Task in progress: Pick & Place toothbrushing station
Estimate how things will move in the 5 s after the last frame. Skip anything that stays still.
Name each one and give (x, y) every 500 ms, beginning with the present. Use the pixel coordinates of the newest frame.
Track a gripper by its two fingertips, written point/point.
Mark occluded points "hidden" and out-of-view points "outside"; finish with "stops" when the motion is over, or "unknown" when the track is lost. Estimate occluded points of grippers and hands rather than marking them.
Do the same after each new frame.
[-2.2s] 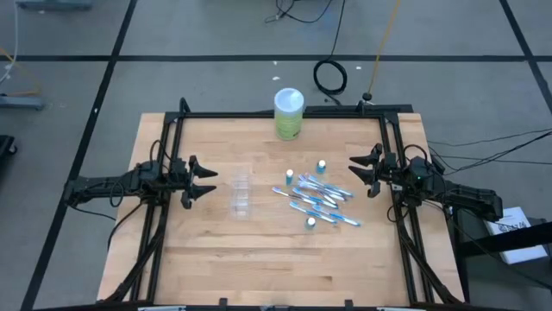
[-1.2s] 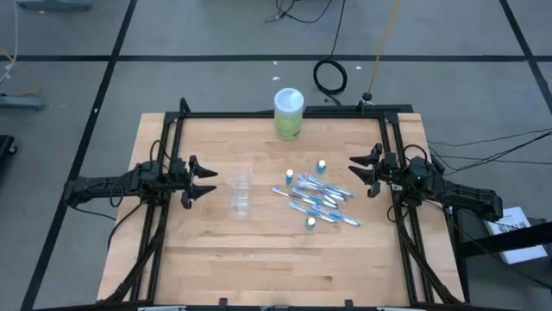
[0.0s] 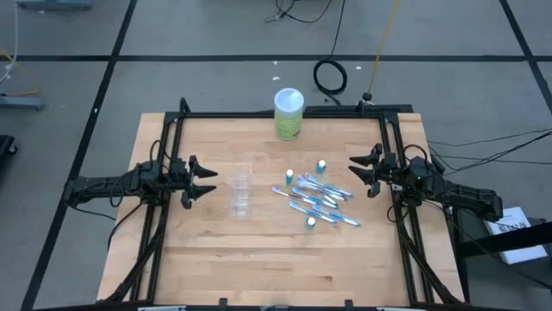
robot's right gripper: (348, 168)/(349, 161) (348, 168)/(349, 161) (348, 168)/(349, 161) (350, 166)/(351, 159) (339, 180)/(340, 171) (339, 190)/(343, 180) (337, 186)/(341, 176) (331, 187)/(334, 176) (315, 194)/(317, 183) (305, 194)/(307, 183) (305, 193)/(306, 186)

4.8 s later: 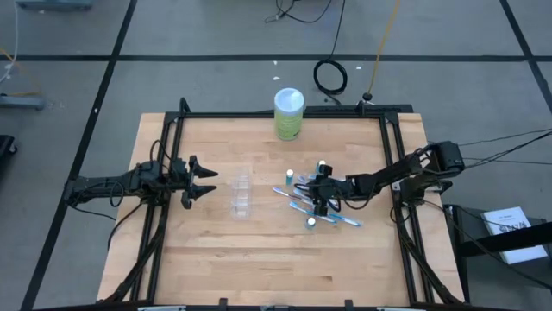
robot's left gripper: (218, 175)/(217, 187) (218, 175)/(217, 187) (218, 175)/(217, 187) (218, 175)/(217, 187) (218, 175)/(217, 187) (216, 167)/(214, 180) (224, 176)/(221, 190) (268, 184)/(267, 200) (293, 183)/(294, 199) (299, 183)/(300, 200) (299, 184)/(300, 200)
robot's right gripper: (305, 194)/(306, 185) (305, 191)/(305, 188) (302, 186)/(303, 185) (296, 182)/(296, 181) (293, 182)/(293, 181) (293, 188)/(292, 187) stops

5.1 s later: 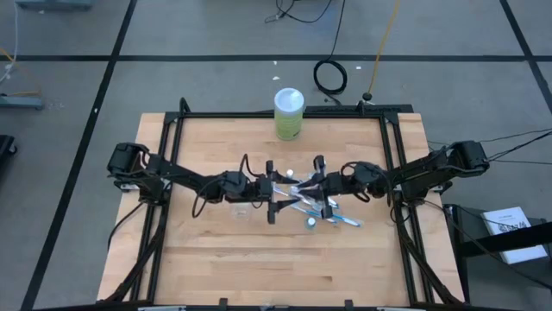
purple and white toothbrush: (314, 188) (315, 187) (315, 186) (315, 185) (312, 184) (291, 176) (265, 168) (243, 163) (234, 165) (235, 169) (236, 170)
robot's left gripper: (299, 182)/(300, 198) (301, 177)/(302, 193) (301, 177)/(303, 192) (302, 182)/(303, 187) (302, 183)/(303, 183) (298, 174)/(298, 174) (248, 160)/(248, 160) (233, 158)/(233, 158) (229, 161)/(229, 161) (232, 165)/(233, 165) (233, 166)/(234, 166)
robot's right gripper: (294, 189)/(294, 188) (296, 187)/(296, 186) (295, 187)/(295, 186) (295, 186)/(295, 185) (295, 187)/(294, 182) (316, 185)/(315, 170) (330, 181)/(330, 169) stops

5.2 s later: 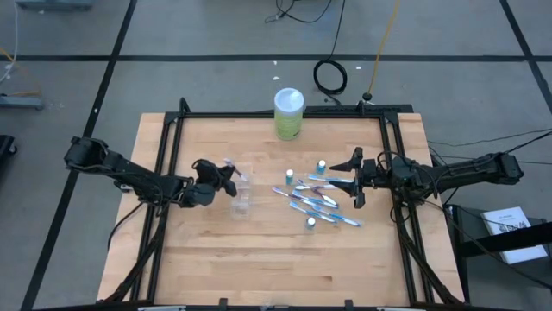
lilac and white toothbrush: (318, 187) (318, 187) (318, 187) (318, 187) (318, 187) (318, 188) (315, 185) (313, 182) (310, 177) (310, 168) (312, 173)
robot's left gripper: (233, 166)/(235, 167) (231, 162)/(238, 167) (223, 152)/(232, 158) (225, 151)/(232, 157) (225, 151)/(232, 157) (225, 151)/(232, 158) (225, 151)/(232, 158) (225, 152)/(232, 158) (225, 151)/(232, 158) (230, 151)/(236, 162) (272, 166)/(277, 179)
robot's right gripper: (330, 181)/(330, 168) (330, 181)/(330, 168) (328, 182)/(329, 170) (325, 192)/(325, 181) (321, 193)/(323, 182) (319, 194)/(321, 185) (320, 190)/(321, 188) (319, 187)/(319, 187) (317, 179)/(317, 178) (315, 171)/(315, 170) (317, 179)/(317, 178)

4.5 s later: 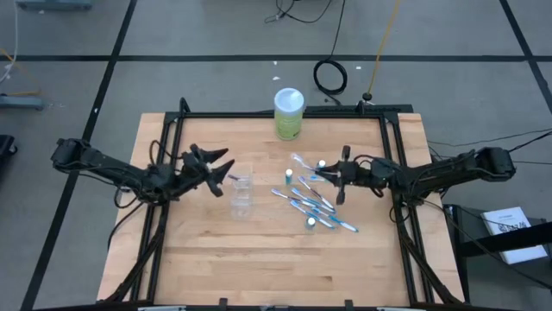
lilac and white toothbrush: (310, 168) (312, 173) (313, 178) (313, 177) (312, 176) (291, 172) (265, 166) (240, 160) (232, 162) (231, 166) (235, 169)
robot's left gripper: (230, 151)/(236, 162) (272, 166)/(277, 179) (304, 169)/(309, 182) (307, 166)/(310, 180) (309, 171)/(310, 177) (308, 169)/(308, 169) (279, 162)/(279, 162) (234, 155)/(234, 155) (229, 158)/(229, 158) (228, 160)/(228, 160) (233, 164)/(233, 164)
robot's right gripper: (315, 171)/(315, 170) (317, 179)/(317, 178) (316, 181)/(316, 180) (315, 181)/(315, 180) (315, 181)/(315, 180) (315, 181)/(315, 178) (322, 184)/(322, 172) stops

